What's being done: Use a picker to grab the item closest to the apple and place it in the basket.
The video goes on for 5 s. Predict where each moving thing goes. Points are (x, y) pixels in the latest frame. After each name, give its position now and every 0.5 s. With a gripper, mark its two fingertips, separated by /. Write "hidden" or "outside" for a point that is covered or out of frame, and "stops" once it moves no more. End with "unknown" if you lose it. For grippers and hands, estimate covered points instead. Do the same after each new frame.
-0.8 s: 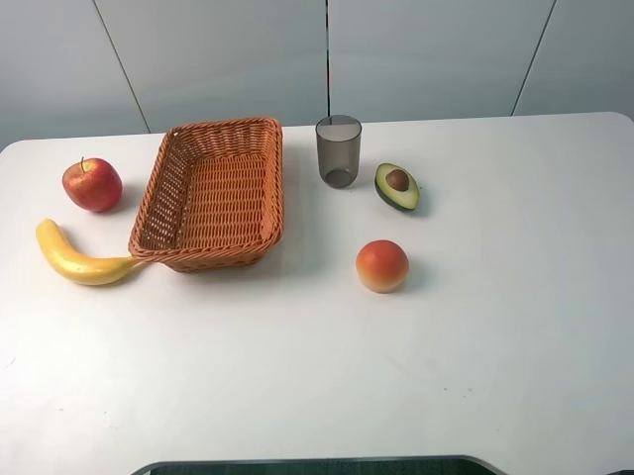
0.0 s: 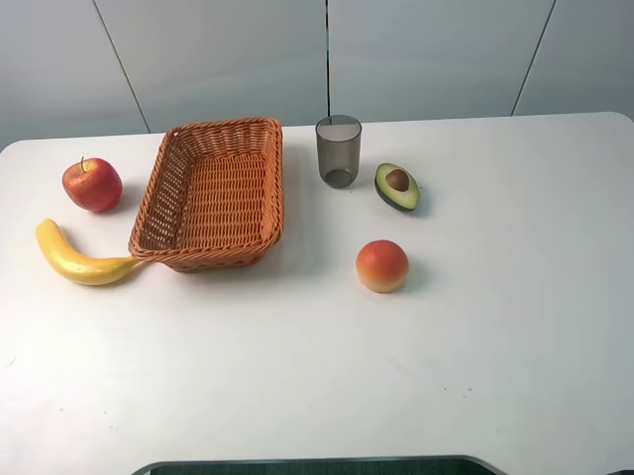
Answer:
black robot gripper: outside outside outside outside (59, 250)/(0, 283) (66, 239)/(3, 278) (82, 248)/(17, 286) (94, 257)/(33, 293) (102, 263)/(43, 299) (105, 262)/(49, 300) (105, 259)/(53, 297)

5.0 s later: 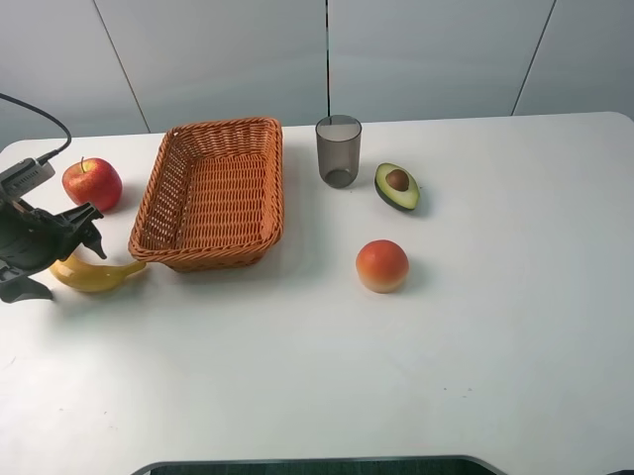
yellow banana: (86, 268) (88, 268) (88, 269) (73, 276) (45, 258) (86, 226) (166, 190) (206, 152) (232, 128) (208, 177) (200, 181)
black robot gripper: (106, 258)/(52, 298) (98, 266)/(63, 291) (96, 269)/(68, 290) (84, 276)/(52, 296) (61, 263)/(24, 283) (102, 243)/(61, 259) (180, 209)/(142, 219) (217, 169)/(184, 175) (246, 137)/(219, 138) (256, 142)/(226, 138) (249, 135)/(214, 127)

